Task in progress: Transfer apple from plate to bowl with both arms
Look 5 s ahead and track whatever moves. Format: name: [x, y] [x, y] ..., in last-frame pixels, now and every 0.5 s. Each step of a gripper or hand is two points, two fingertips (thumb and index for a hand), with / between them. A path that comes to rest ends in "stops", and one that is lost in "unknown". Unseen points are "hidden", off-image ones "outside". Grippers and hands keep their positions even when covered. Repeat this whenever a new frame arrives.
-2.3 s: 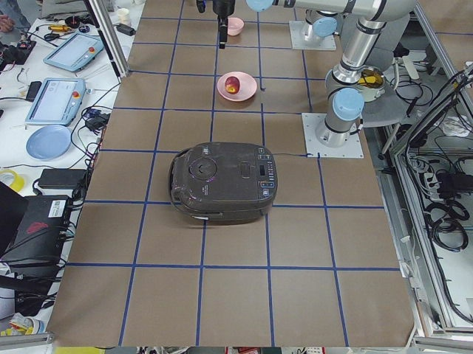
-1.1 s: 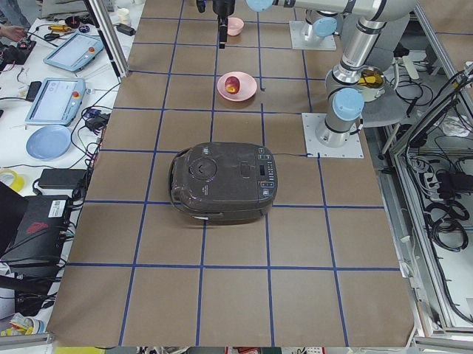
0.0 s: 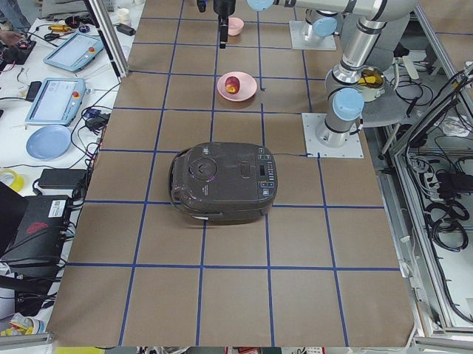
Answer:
red-yellow apple: [232, 85] [232, 85] [232, 85] [232, 85] [232, 85] [232, 85] [232, 85] [231, 83] [228, 79] [224, 74] [221, 64]
small pink bowl: [234, 27] [234, 27] [234, 27] hidden hidden hidden hidden [234, 27] hidden hidden [234, 49]
right gripper: [222, 49]/[223, 42] [224, 53]/[225, 46] [225, 58]/[226, 50] [228, 71]/[228, 63] [231, 84]/[231, 76] [232, 89]/[232, 81] [233, 90]/[233, 82] [232, 89]/[232, 81] [229, 84]/[229, 76] [227, 79]/[226, 71] [223, 68]/[222, 61]
left gripper: outside outside outside outside [228, 10]/[228, 5] [229, 14]/[228, 9] [230, 19]/[229, 14] [231, 24]/[230, 19] [231, 28]/[231, 24] [231, 32]/[231, 29] [231, 41]/[231, 38]
person's hand: [18, 35]/[20, 41] [16, 37]/[17, 43] [14, 39]/[13, 45] stops

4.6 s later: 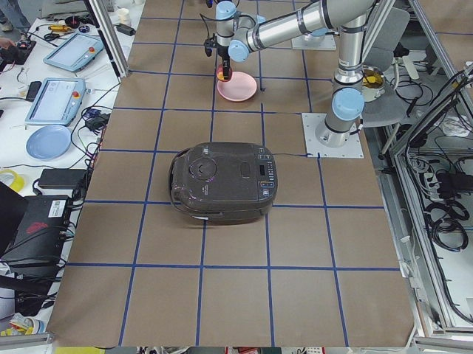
red-yellow apple: [224, 74] [220, 62] [221, 59] [223, 57] [225, 55] [228, 48] [231, 44] [231, 48] [232, 51] stops
right gripper: [226, 78]/[225, 71] [222, 67]/[222, 59] [224, 63]/[223, 56] [227, 62]/[225, 55] [229, 60]/[228, 53] [233, 53]/[231, 47] [236, 49]/[234, 43] [237, 52]/[235, 45] [238, 54]/[236, 47] [239, 50]/[237, 43] [239, 43]/[238, 36]
left gripper: [231, 32]/[231, 29] [231, 43]/[231, 40] [230, 45]/[230, 42] [229, 46]/[229, 42] [228, 46]/[228, 42] [224, 39]/[223, 34] [220, 33]/[220, 29] outside outside outside outside

